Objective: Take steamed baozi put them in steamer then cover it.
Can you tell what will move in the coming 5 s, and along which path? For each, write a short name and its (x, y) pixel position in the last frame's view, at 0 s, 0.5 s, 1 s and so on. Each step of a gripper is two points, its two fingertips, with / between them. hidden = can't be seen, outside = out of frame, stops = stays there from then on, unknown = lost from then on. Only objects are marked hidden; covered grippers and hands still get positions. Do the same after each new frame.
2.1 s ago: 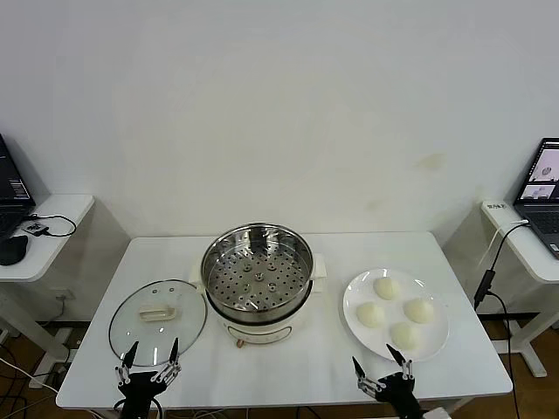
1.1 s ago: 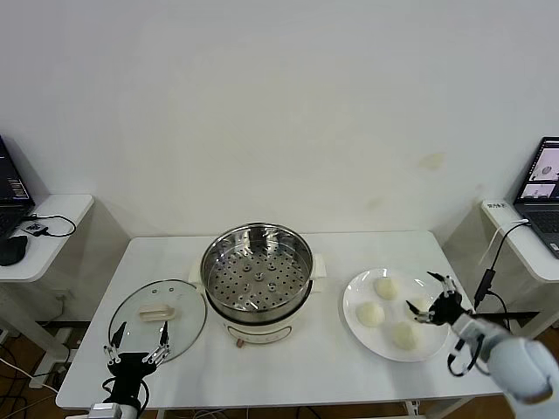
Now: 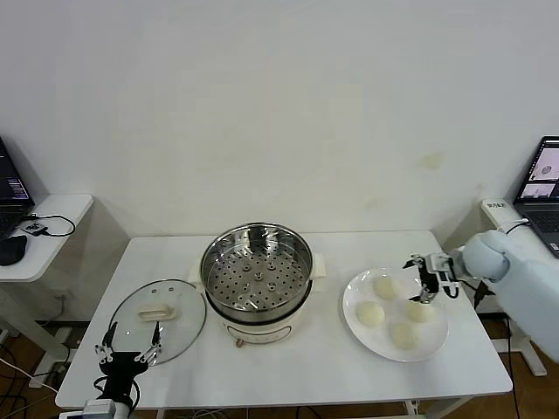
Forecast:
white steamed baozi: (387, 288) (387, 288) (387, 288) (388, 286) (389, 283) (372, 244) (336, 228) (299, 235) (261, 243) (255, 247) (255, 247)
robot's left gripper: (114, 322)/(155, 321) (111, 320)/(152, 320) (108, 319)/(150, 319) (108, 318)/(150, 318) (110, 317)/(151, 317) (113, 314)/(154, 314) (109, 313)/(150, 312) (105, 311)/(145, 308) stops
robot's right gripper: (403, 271)/(408, 302) (390, 275)/(398, 304) (388, 277)/(396, 303) (386, 279)/(392, 300) (387, 273)/(392, 294) (377, 233)/(382, 256) (309, 198)/(317, 222) (259, 219)/(275, 239) (245, 237)/(266, 250) (244, 241)/(269, 253) (249, 228)/(274, 246)

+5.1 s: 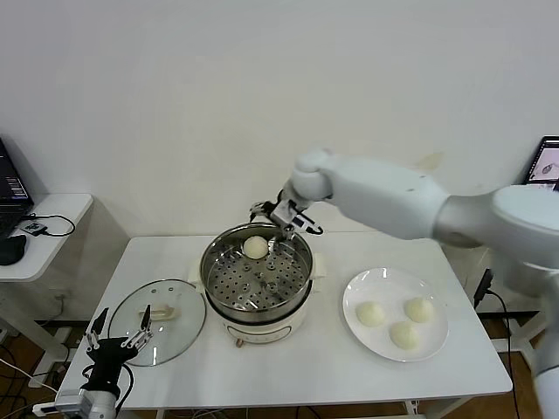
white steamed baozi: (370, 314) (370, 314) (370, 314) (370, 314) (370, 314) (370, 313) (369, 311) (341, 277) (313, 243) (269, 244) (230, 266)
robot's left gripper: (105, 308)/(146, 305) (102, 304)/(143, 301) (101, 305)/(142, 302) (101, 307)/(142, 304) (100, 306)/(141, 303) (99, 307)/(140, 304) (99, 306)/(140, 303) (97, 302)/(139, 299) (95, 299)/(138, 296) (88, 297)/(131, 293) (87, 297)/(130, 293)
robot's right gripper: (255, 222)/(280, 243) (331, 221)/(343, 252) (374, 270)/(385, 302) (378, 297)/(388, 328) (371, 301)/(380, 332) (367, 303)/(374, 328) (367, 301)/(373, 323) (373, 273)/(379, 296) (334, 219)/(338, 244) (261, 233)/(264, 258) (231, 256)/(232, 280)

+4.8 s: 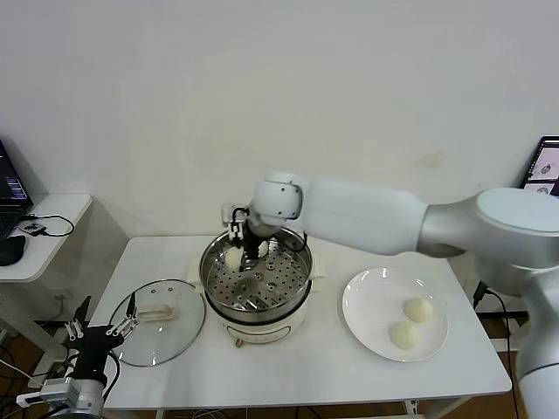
white steamed baozi: (237, 258) (226, 269) stops
white steamed baozi: (404, 335) (404, 335) (404, 335) (404, 335) (404, 335) (404, 335) (404, 335) (405, 334) (406, 333) (404, 324) (390, 279)
robot's left gripper: (87, 297)/(130, 293) (88, 296)/(131, 292) (89, 296)/(132, 292) (87, 296)/(130, 292) (92, 299)/(134, 296) (96, 305)/(138, 303) (91, 309)/(134, 306) stops
robot's right gripper: (239, 248)/(241, 272) (226, 261)/(226, 285) (227, 257)/(228, 284) (246, 241)/(251, 272) (329, 235)/(342, 267) (405, 291)/(418, 325) (417, 319)/(430, 354) (410, 321)/(421, 354) (405, 325)/(413, 353) (402, 321)/(410, 345) (393, 275)/(399, 299)

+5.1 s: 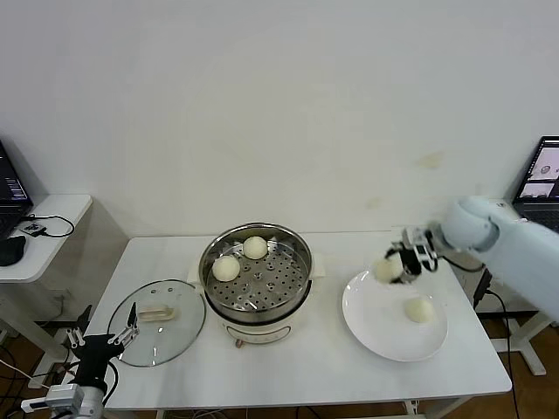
white steamed baozi: (388, 270) (327, 266) (266, 263) (255, 281) (254, 292) stops
robot's left gripper: (88, 305)/(132, 302) (86, 305)/(130, 302) (79, 305)/(123, 300) (78, 307)/(122, 302) (79, 308)/(123, 303) (77, 305)/(121, 301) (78, 302)/(122, 299) (80, 303)/(124, 299) (75, 305)/(120, 301) stops
robot's right gripper: (387, 261)/(391, 286) (319, 222)/(325, 247) (262, 252)/(276, 275) (245, 274)/(266, 290) (242, 287)/(270, 302) (247, 263)/(276, 284) (312, 236)/(328, 267) (387, 266)/(397, 297) (414, 294)/(425, 325) (422, 301)/(431, 331) (416, 295)/(424, 325)

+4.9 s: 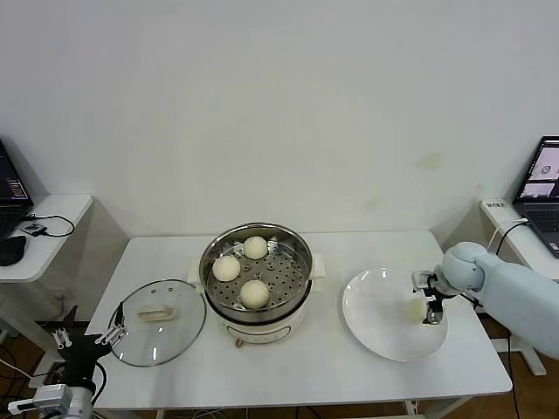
white steamed baozi: (419, 310) (419, 310) (419, 310) (418, 306) (397, 258) (323, 231) (279, 251) (274, 261) stops
robot's right gripper: (416, 295)/(424, 325) (418, 297)/(425, 327) (418, 300)/(424, 325) (418, 300)/(423, 319) (399, 255)/(403, 274) (330, 214)/(332, 235) (278, 241)/(279, 261) (279, 257)/(279, 276) (280, 245)/(280, 274) (288, 225)/(280, 257) (323, 206)/(299, 232)

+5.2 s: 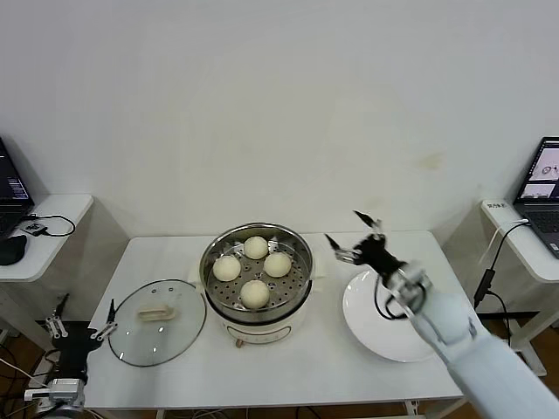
glass lid with cream handle: (157, 323) (157, 323) (157, 323) (157, 323) (157, 323) (148, 318) (137, 312) (129, 301) (135, 273) (168, 260) (218, 259)
robot's left gripper: (68, 296)/(112, 299) (87, 300)/(111, 318) (125, 302)/(137, 323) (140, 294)/(149, 316) (143, 283)/(152, 305) (146, 284)/(152, 299) (145, 290)/(146, 293) (110, 272)/(112, 274) (94, 233)/(95, 236) (164, 224)/(165, 227) (210, 224)/(211, 227)
robot's right gripper: (351, 210)/(322, 232) (437, 250)/(400, 260) (479, 292)/(438, 296) (489, 312)/(447, 314) (487, 324)/(445, 325) (483, 328)/(442, 330) (477, 328)/(437, 330) (471, 323)/(431, 327) (465, 324)/(425, 329) (461, 329)/(422, 333) (450, 337)/(412, 341)

